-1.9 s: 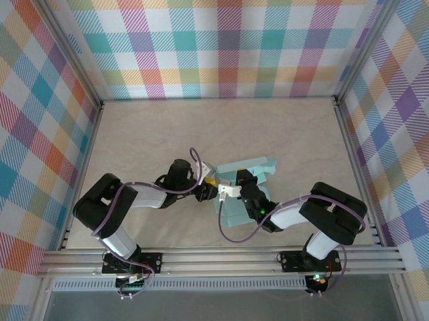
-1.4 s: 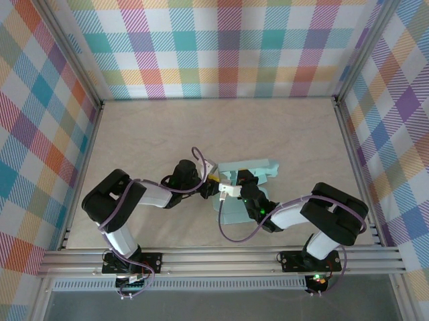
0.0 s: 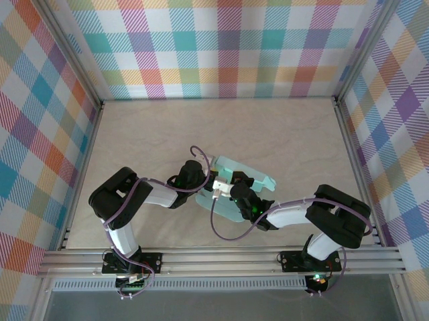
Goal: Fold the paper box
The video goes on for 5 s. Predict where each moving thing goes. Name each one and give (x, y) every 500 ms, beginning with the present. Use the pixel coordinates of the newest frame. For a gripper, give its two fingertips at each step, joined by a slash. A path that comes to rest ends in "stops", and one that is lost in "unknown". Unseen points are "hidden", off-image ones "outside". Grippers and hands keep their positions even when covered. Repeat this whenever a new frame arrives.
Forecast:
mint green paper box: (235, 189) (234, 189) (235, 186) (238, 181) (241, 177) (239, 181) (238, 188) (238, 189) (236, 190) (232, 191) (232, 189)
robot's left gripper: (217, 172)/(217, 172) (217, 170)/(219, 171) (219, 169)/(219, 169) (219, 169)/(219, 169) (218, 165)/(218, 165) (219, 166)/(219, 166) (222, 172)/(222, 172) (223, 173)/(223, 173) (224, 172)/(224, 172) (223, 169)/(226, 171) (226, 169)/(227, 170)
robot's right gripper: (234, 172)/(234, 172) (234, 174)/(234, 174) (234, 174)/(234, 174) (233, 176)/(238, 167) (230, 172)/(241, 157) (253, 126)/(269, 125) (234, 150)/(245, 153) (229, 157)/(238, 161) (229, 160)/(236, 163) stops

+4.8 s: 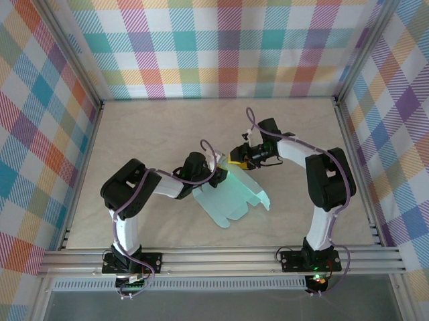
mint green paper box: (230, 191) (232, 187) (230, 185) (233, 186) (226, 181) (214, 181) (200, 194) stops
robot's left gripper: (225, 169)/(227, 171) (226, 169)/(227, 169) (223, 166)/(224, 166) (223, 166)/(224, 166) (218, 164)/(219, 164) (200, 154)/(200, 154) (188, 179)/(189, 179) (187, 177)/(190, 180) (188, 160)/(201, 171) (152, 144)/(178, 146) (123, 184)/(145, 171)
robot's right gripper: (228, 162)/(233, 166) (228, 160)/(232, 163) (225, 157)/(229, 160) (227, 156)/(233, 161) (244, 148)/(253, 156) (252, 155)/(263, 160) (250, 162)/(261, 167) (250, 166)/(261, 172) (248, 165)/(260, 170) (220, 161)/(235, 156) (205, 181)/(209, 163)

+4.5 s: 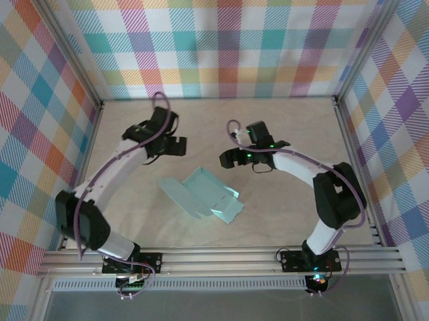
mint green paper box: (202, 195) (202, 195) (202, 195) (202, 195) (200, 196) (190, 199) (201, 176) (212, 152) (225, 151) (236, 156) (236, 156)
robot's left gripper: (153, 143)/(179, 146) (122, 184)/(145, 170) (130, 186)/(148, 170) (132, 186)/(150, 170) (134, 186)/(152, 171) (134, 185)/(152, 170) (133, 183)/(151, 168) (135, 181)/(152, 166) (135, 180)/(153, 166) (141, 181)/(159, 167) (147, 181)/(166, 169)
robot's right gripper: (221, 161)/(236, 156) (206, 181)/(209, 164) (197, 175)/(192, 158) (192, 177)/(188, 168) (193, 179)/(191, 174) (191, 175)/(191, 174) (206, 161)/(206, 160) (234, 147)/(234, 146) (250, 155)/(250, 155) (256, 166)/(265, 165) (260, 161)/(267, 160)

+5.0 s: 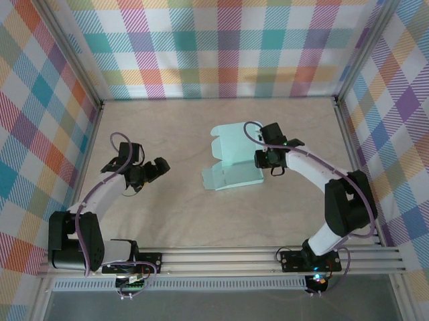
mint green paper box: (236, 156) (237, 156) (238, 155) (241, 149) (248, 139) (249, 139) (250, 139) (249, 140) (247, 142) (246, 144) (245, 145)
robot's left gripper: (147, 181)/(166, 169) (151, 182)/(170, 170) (152, 183)/(171, 171) (160, 180)/(177, 168) (188, 164)/(206, 155) (216, 167)/(226, 156) (225, 160)/(232, 153) (220, 170)/(230, 163) (222, 166)/(230, 160) (226, 166)/(234, 162) (228, 170)/(237, 169)
robot's right gripper: (260, 161)/(267, 160) (261, 169)/(263, 169) (262, 169)/(263, 169) (260, 167)/(261, 167) (265, 161)/(266, 161) (265, 160)/(266, 161) (264, 160)/(264, 160) (265, 162)/(265, 163) (264, 163)/(265, 164) stops

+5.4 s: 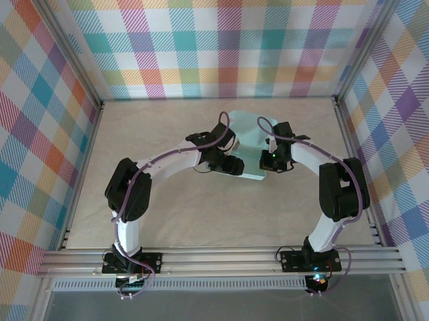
robot's left gripper: (227, 169)/(240, 172) (211, 158)/(230, 171) (222, 164)/(231, 181) (226, 155)/(235, 169) (226, 154)/(234, 165) (226, 153)/(235, 167) (223, 150)/(233, 164) (224, 151)/(234, 165) (228, 157)/(234, 166) (231, 163)/(232, 167) (230, 164)/(231, 167)

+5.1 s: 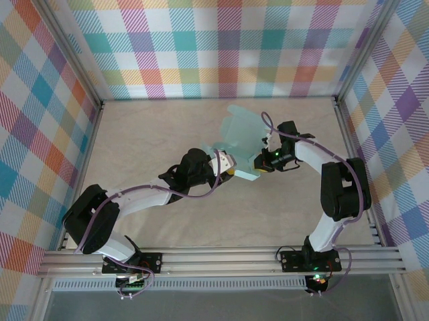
mint green paper box: (239, 144) (240, 144) (241, 144) (240, 144) (239, 145) (241, 143) (240, 142) (241, 138) (245, 133) (246, 135) (248, 139)
robot's left gripper: (229, 163)/(233, 169) (201, 135)/(221, 151) (178, 128)/(186, 127) (207, 142)/(211, 143) (213, 153)/(218, 155) (214, 147)/(221, 149) (206, 145)/(218, 147) (179, 141)/(195, 137) (201, 152)/(208, 149) (215, 151)/(219, 148) (221, 154)/(226, 152)
robot's right gripper: (253, 169)/(254, 169) (257, 167)/(257, 167) (257, 166)/(257, 167) (255, 168)/(256, 168) (254, 167)/(255, 167) (254, 167)/(254, 167) (255, 166)/(255, 166) (256, 160)/(256, 161) (258, 157)/(259, 157) (260, 158)/(260, 158) (262, 161)/(263, 161)

